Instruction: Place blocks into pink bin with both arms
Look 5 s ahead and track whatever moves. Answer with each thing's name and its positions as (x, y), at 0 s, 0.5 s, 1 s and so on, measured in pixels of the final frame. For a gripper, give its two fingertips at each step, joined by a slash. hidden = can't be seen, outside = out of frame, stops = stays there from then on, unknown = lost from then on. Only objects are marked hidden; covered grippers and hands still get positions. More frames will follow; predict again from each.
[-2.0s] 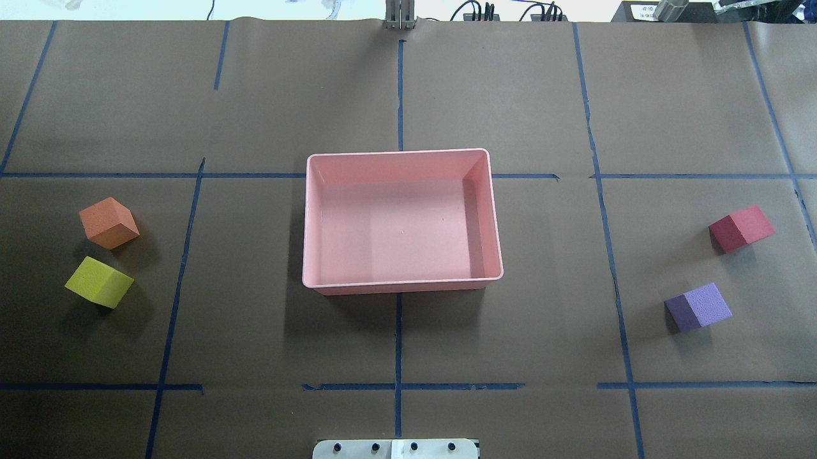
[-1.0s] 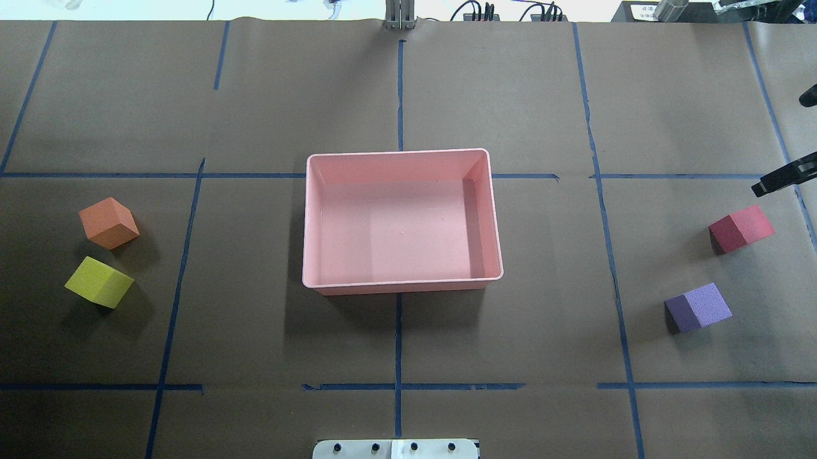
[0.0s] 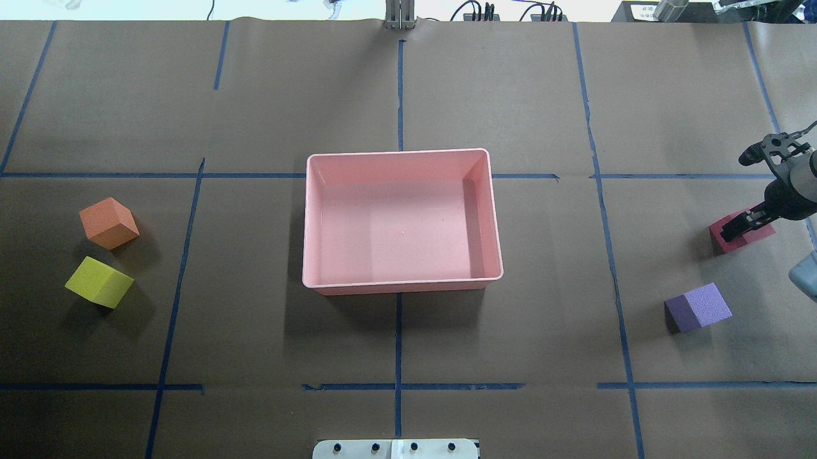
red block: (742, 229) (665, 216) (589, 203) (513, 189) (421, 214) (399, 217) stops
robot's left gripper: outside outside outside outside outside outside outside/(29, 185) (19, 198)/(69, 190) (50, 224)/(100, 203) (70, 230)/(119, 210) (82, 235)/(126, 218)
robot's right gripper: (724, 237)/(761, 221) (714, 229)/(740, 218) (644, 181)/(675, 175) (495, 183)/(530, 185) (400, 207)/(440, 212) (414, 185)/(467, 189) (511, 136)/(563, 132) (602, 108)/(652, 97) (672, 95)/(719, 79) (698, 99)/(743, 81) (700, 100)/(745, 82)

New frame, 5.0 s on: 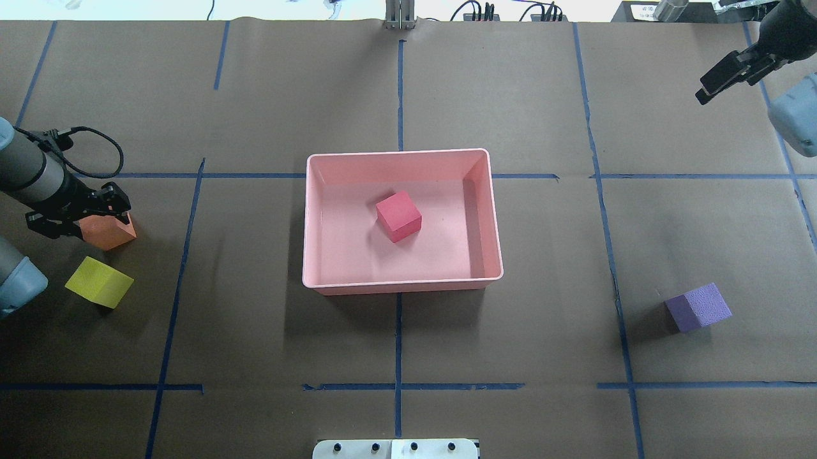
orange block: (107, 226) (162, 201) (218, 177) (273, 152) (365, 225) (396, 263) stops
purple block: (698, 307) (698, 307) (698, 307) (698, 307) (698, 307) (698, 307) (698, 307) (696, 306) (687, 300) (645, 252) (570, 214)
robot's left gripper: (85, 235)/(126, 220) (105, 228)/(134, 217) (157, 186)/(186, 175) (255, 157)/(285, 144) (324, 201)/(371, 183) (328, 214)/(382, 196) (325, 215)/(380, 196) (321, 215)/(375, 197) (295, 220)/(350, 209) (199, 215)/(255, 222) (87, 213)/(139, 234)
robot's right gripper: (700, 100)/(745, 82) (712, 115)/(756, 96) (740, 148)/(784, 129) (756, 177)/(801, 158) (745, 220)/(787, 197) (697, 277)/(741, 260) (681, 308)/(725, 294) (680, 320)/(723, 306) (672, 315)/(701, 305) (633, 267)/(663, 260) (548, 220)/(585, 218)

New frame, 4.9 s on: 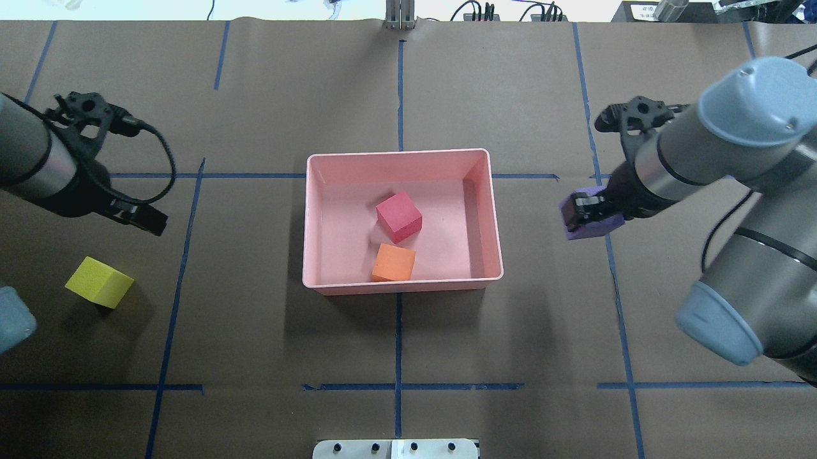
purple block: (592, 213) (500, 217) (450, 253) stops
yellow block: (100, 282) (100, 282) (100, 282) (100, 282) (100, 282) (104, 282) (110, 285) (139, 269) (224, 216) (313, 200) (348, 212)
robot's left gripper: (112, 211)/(165, 229) (37, 235)/(87, 258) (23, 252)/(72, 274) (53, 261)/(96, 280) (69, 274)/(110, 293) (80, 274)/(120, 292) (95, 281)/(126, 294) (116, 270)/(141, 280) (198, 206)/(229, 210) (307, 202)/(343, 200) (273, 208)/(329, 212)
robot's right gripper: (573, 229)/(608, 225) (478, 221)/(516, 224) (431, 231)/(487, 240) (472, 208)/(528, 207) (502, 200)/(558, 197) (509, 203)/(564, 200) (514, 200)/(569, 195) (561, 184)/(615, 173) (670, 168)/(720, 150) (768, 175)/(813, 153) (804, 185)/outside

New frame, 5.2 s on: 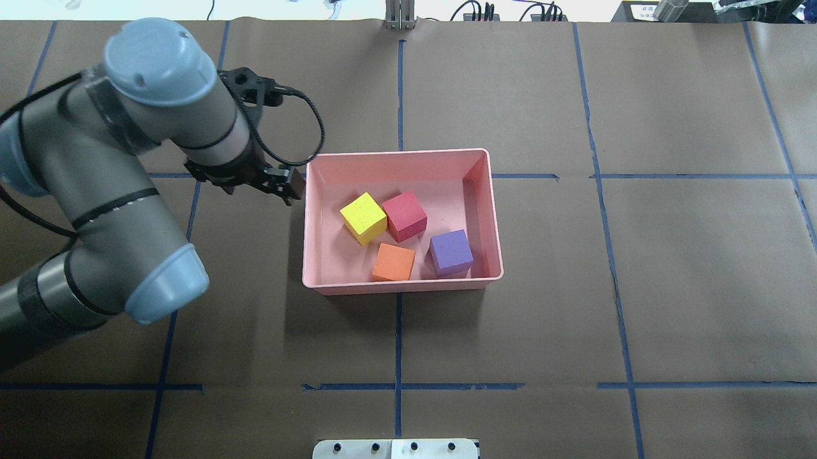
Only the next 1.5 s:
robot's left gripper: (236, 190)/(290, 201) (79, 143)/(128, 162) outside outside

